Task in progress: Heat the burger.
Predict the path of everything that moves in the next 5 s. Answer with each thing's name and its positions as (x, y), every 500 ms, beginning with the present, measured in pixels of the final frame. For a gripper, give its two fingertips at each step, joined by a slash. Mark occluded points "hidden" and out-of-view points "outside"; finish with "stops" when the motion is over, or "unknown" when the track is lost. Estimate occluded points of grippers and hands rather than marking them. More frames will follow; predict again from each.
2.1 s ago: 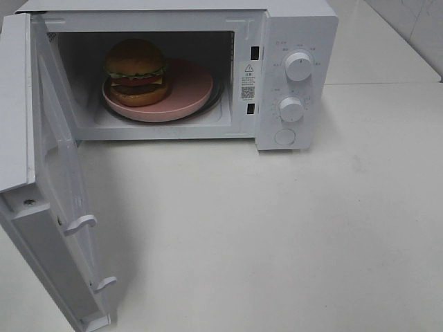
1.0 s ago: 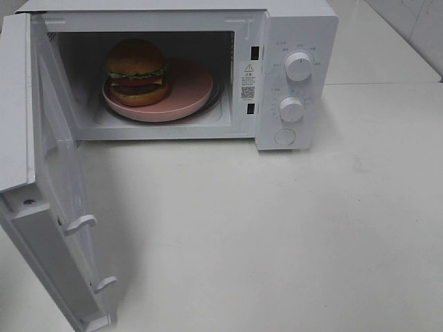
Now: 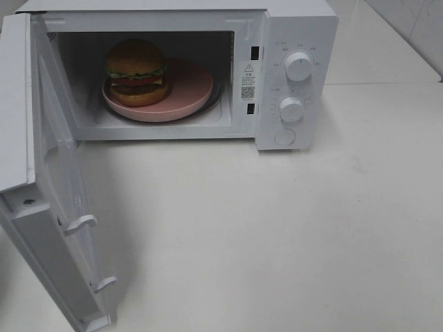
white microwave door: (47, 163) (47, 163) (70, 155) (100, 142) (130, 120) (137, 106) (144, 92) (147, 85) stops
left gripper: outside outside outside (60, 121)/(62, 127) (109, 100)/(113, 105) (150, 80)/(155, 84) (191, 61)/(196, 64) (214, 53)/(219, 55) (231, 85)/(236, 88) (253, 160)/(255, 168) (150, 167)/(147, 177)

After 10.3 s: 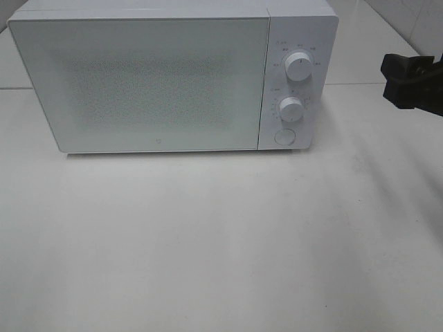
right gripper: (386, 62)/(426, 61) (352, 100)/(397, 100) (321, 129)/(369, 130) (296, 123)/(343, 123) (271, 116)/(317, 116) (266, 105)/(310, 105) (269, 102)/(311, 102) (274, 104)/(308, 104) (278, 106)/(303, 106) (278, 105)/(303, 108) (283, 99)/(300, 116)

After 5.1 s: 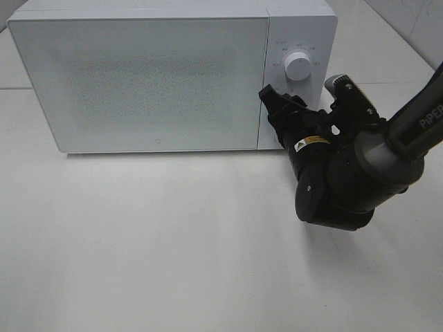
right gripper: (284, 98)/(299, 118) (289, 98)/(293, 120) (292, 98)/(289, 121) (292, 98)/(289, 121) (287, 100)/(287, 127) (280, 103)/(286, 135) (273, 106)/(284, 143) (256, 158)/(264, 163) (267, 189)/(275, 174) (349, 200)/(358, 185) (424, 216)/(431, 201)

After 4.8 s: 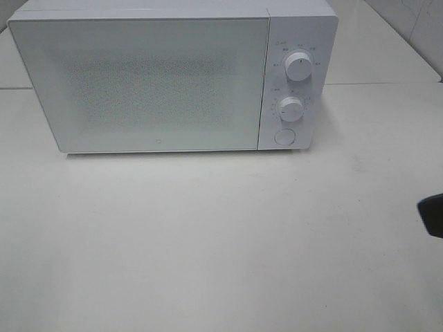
right gripper: (424, 216)/(431, 201) outside outside outside outside outside outside outside (416, 22)/(437, 19) (393, 61)/(417, 61) (365, 110)/(392, 113)

